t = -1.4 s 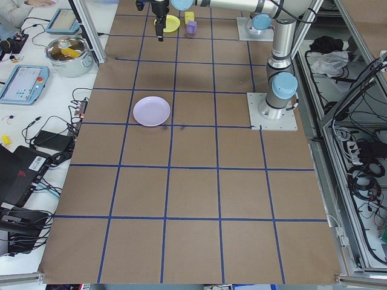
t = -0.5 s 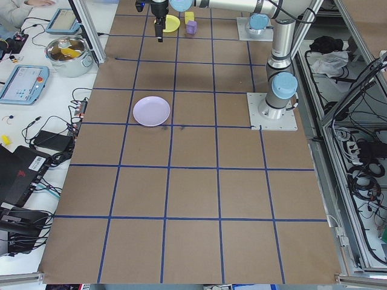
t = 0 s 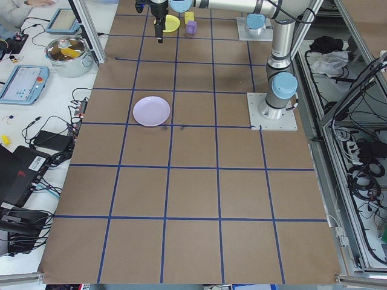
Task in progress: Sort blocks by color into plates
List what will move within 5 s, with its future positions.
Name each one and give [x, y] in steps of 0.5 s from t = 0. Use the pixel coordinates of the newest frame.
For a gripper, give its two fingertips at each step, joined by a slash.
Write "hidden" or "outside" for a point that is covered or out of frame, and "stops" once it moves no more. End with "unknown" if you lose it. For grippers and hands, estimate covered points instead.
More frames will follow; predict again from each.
yellow block: [189, 18] [189, 17] [189, 17] [189, 16] [178, 10] [173, 9] [172, 14] [172, 19] stops
robot's right gripper: [187, 11]/[186, 3] [191, 16]/[189, 9] [191, 19]/[191, 18] [191, 17]/[191, 17] [180, 5]/[180, 5] [170, 15]/[170, 15] [170, 23]/[169, 16] [170, 19]/[169, 11] [177, 15]/[179, 8] [189, 25]/[191, 18] [194, 27]/[195, 25]

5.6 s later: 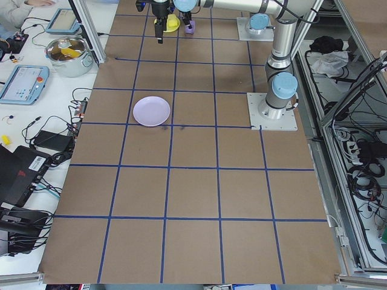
purple block: [190, 27] [187, 36] [184, 45] [182, 54] [183, 61] [183, 67] stops
robot's left gripper: [161, 43]/[164, 31] [162, 44]/[166, 32] [164, 46]/[168, 34] [165, 50]/[168, 38] [166, 52]/[169, 40] [169, 53]/[171, 40] [171, 54]/[173, 43] [176, 58]/[179, 47] [180, 65]/[183, 55] [181, 68]/[185, 58] [180, 71]/[184, 61]
robot's right gripper: [192, 27]/[192, 27] [184, 24]/[184, 24] [183, 36]/[183, 36] [186, 58]/[186, 58] [185, 68]/[189, 60] [181, 62]/[186, 55] [172, 37]/[175, 31] [169, 11]/[169, 3] outside outside outside

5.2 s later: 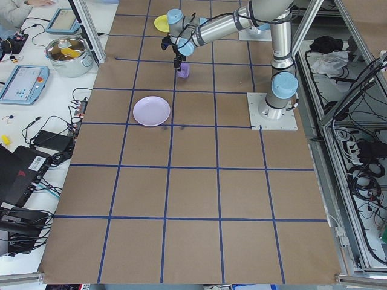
purple block: [183, 70] [183, 70] [182, 70] [181, 70] [176, 72] [165, 78] [153, 84] [148, 91] [149, 99] [150, 104] [153, 107]
robot's left gripper: [180, 71]/[184, 62] [181, 73]/[186, 63] [183, 73]/[185, 68] [182, 70]/[182, 70] [174, 69]/[174, 69] [154, 64]/[154, 64] [149, 82]/[149, 82] [148, 91]/[148, 91] [147, 100]/[147, 100] [148, 109]/[150, 99] [148, 111]/[151, 98]

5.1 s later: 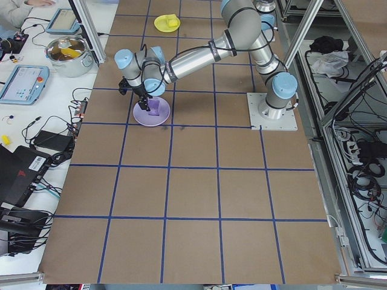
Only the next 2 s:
robot's left gripper: [148, 111]/[151, 98] [146, 98]/[150, 87] [161, 56]/[164, 45] [167, 44]/[168, 33] [168, 43]/[169, 32]

